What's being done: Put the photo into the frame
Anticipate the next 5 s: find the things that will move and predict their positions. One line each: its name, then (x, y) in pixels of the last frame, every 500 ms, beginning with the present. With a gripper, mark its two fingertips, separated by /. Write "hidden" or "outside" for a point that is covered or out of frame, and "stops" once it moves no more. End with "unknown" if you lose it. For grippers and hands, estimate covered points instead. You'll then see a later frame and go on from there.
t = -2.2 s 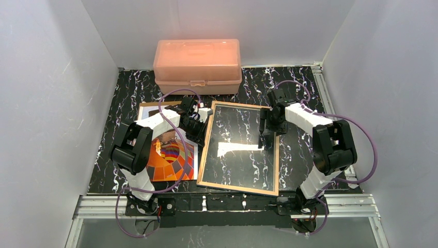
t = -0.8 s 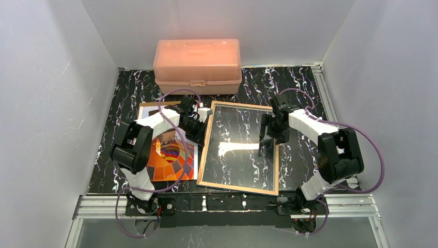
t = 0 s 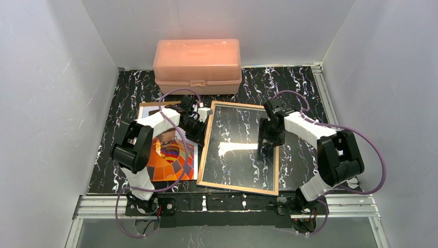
robot's left gripper: (203, 145)/(204, 145) (203, 145)/(204, 145) (203, 145)/(204, 145) (203, 145)/(204, 145) (200, 145)/(201, 145) (200, 145)/(201, 145) (198, 144)/(199, 144) (196, 143)/(197, 144) (195, 144)/(195, 145) (195, 151)/(196, 151) (198, 150)/(199, 151)
robot's right gripper: (260, 144)/(273, 146) (262, 144)/(274, 146) (260, 145)/(273, 146) (257, 144)/(270, 146) (256, 138)/(273, 140) (258, 123)/(274, 125) (257, 122)/(273, 123) (257, 121)/(272, 123) (259, 139)/(276, 141) (262, 143)/(280, 147) (260, 139)/(276, 145)

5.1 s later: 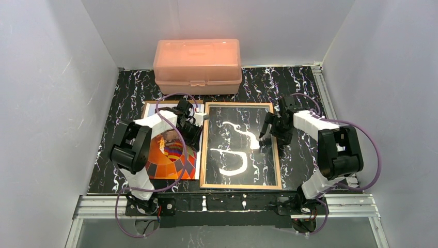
wooden picture frame with clear pane: (240, 145) (239, 143) (239, 143) (239, 143) (241, 143) (246, 142) (248, 142) (247, 142) (245, 140) (243, 135) (238, 128)
robot's left gripper: (199, 150)/(199, 150) (186, 139)/(187, 139) (142, 138)/(143, 138) (139, 145)/(140, 145) (137, 145)/(138, 145) (153, 137)/(157, 137) (195, 141)/(200, 142) (204, 142)/(207, 143) (206, 143)/(208, 143) (203, 143)/(205, 143) (200, 143)/(203, 143)
robot's right gripper: (260, 137)/(276, 144) (242, 122)/(259, 125) (192, 149)/(208, 145) (193, 146)/(208, 141) (185, 153)/(199, 148) (199, 134)/(215, 131) (276, 134)/(292, 138) (278, 140)/(286, 143) (276, 139)/(283, 142) (274, 128)/(280, 131) (263, 110)/(269, 114)

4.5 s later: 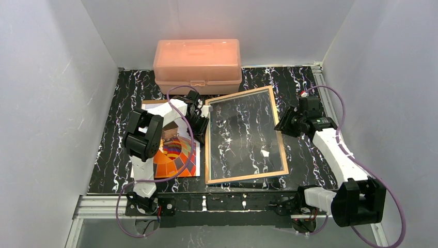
robot's left gripper: (203, 143)/(205, 143) (200, 143)/(203, 143) (200, 142)/(203, 143) (200, 142)/(202, 143) (201, 142)/(203, 142) (204, 140)/(206, 141) (195, 132)/(199, 133) (134, 123)/(145, 121) (136, 140)/(141, 140) (129, 138)/(134, 138) (133, 144)/(137, 143)
robot's right gripper: (274, 128)/(280, 131) (263, 111)/(269, 114) (267, 118)/(274, 121) (270, 140)/(278, 143) (269, 145)/(276, 149) (269, 138)/(279, 142) (272, 136)/(289, 142) (195, 124)/(214, 122) (184, 139)/(201, 139) (183, 140)/(200, 141) (182, 138)/(197, 141)

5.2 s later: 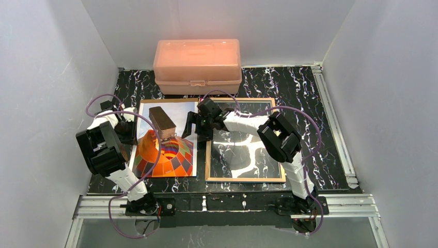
robot's left gripper: (134, 144)/(137, 143) (134, 144)/(137, 143) (134, 143)/(137, 143) (134, 143)/(137, 143) (134, 143)/(137, 143) (134, 143)/(138, 143) (137, 143)/(142, 143) (136, 139)/(142, 138) (138, 141)/(143, 141) (142, 139)/(147, 139) (143, 138)/(148, 139)
robot's right gripper: (183, 137)/(197, 141) (185, 141)/(199, 144) (186, 156)/(202, 159) (181, 160)/(196, 163) (181, 160)/(196, 164) (180, 157)/(195, 162) (182, 147)/(199, 148) (190, 134)/(207, 135) (187, 133)/(204, 133) (188, 127)/(204, 130) (189, 128)/(205, 133)

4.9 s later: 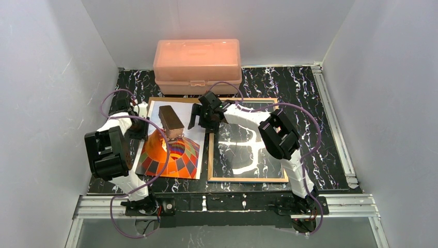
robot's left gripper: (143, 138)/(148, 139) (144, 138)/(149, 138) (145, 138)/(150, 139) (146, 139)/(152, 140) (141, 102)/(160, 108) (141, 136)/(157, 139) (126, 141)/(142, 140) (130, 146)/(142, 145) (132, 148)/(143, 148) (134, 151)/(143, 151) (134, 151)/(142, 152)
robot's right gripper: (189, 128)/(205, 132) (189, 128)/(205, 132) (187, 128)/(202, 132) (193, 127)/(195, 127) (184, 119)/(185, 119) (185, 120)/(192, 122) (188, 135)/(201, 136) (195, 159)/(210, 162) (187, 174)/(202, 178) (186, 173)/(200, 178) (183, 168)/(196, 173)

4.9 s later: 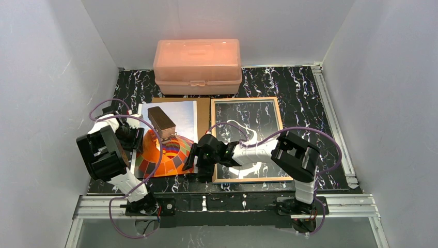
hot-air balloon photo: (166, 139) (165, 138) (165, 138) (165, 137) (175, 130) (214, 103) (245, 96) (236, 128) (232, 135) (241, 138) (247, 139)
robot's left gripper: (134, 151)/(142, 152) (134, 151)/(142, 152) (134, 151)/(142, 152) (134, 151)/(142, 152) (132, 140)/(144, 141) (129, 126)/(144, 126) (131, 128)/(145, 129) (131, 129)/(145, 129) (133, 132)/(147, 132) stops
robot's right gripper: (183, 168)/(197, 174) (178, 161)/(190, 165) (181, 151)/(192, 155) (189, 154)/(193, 156) (189, 146)/(189, 146) (231, 119)/(231, 119) (237, 123)/(237, 123) (218, 153)/(218, 153) (219, 167)/(219, 167) (219, 169)/(219, 169) (224, 160)/(224, 160)

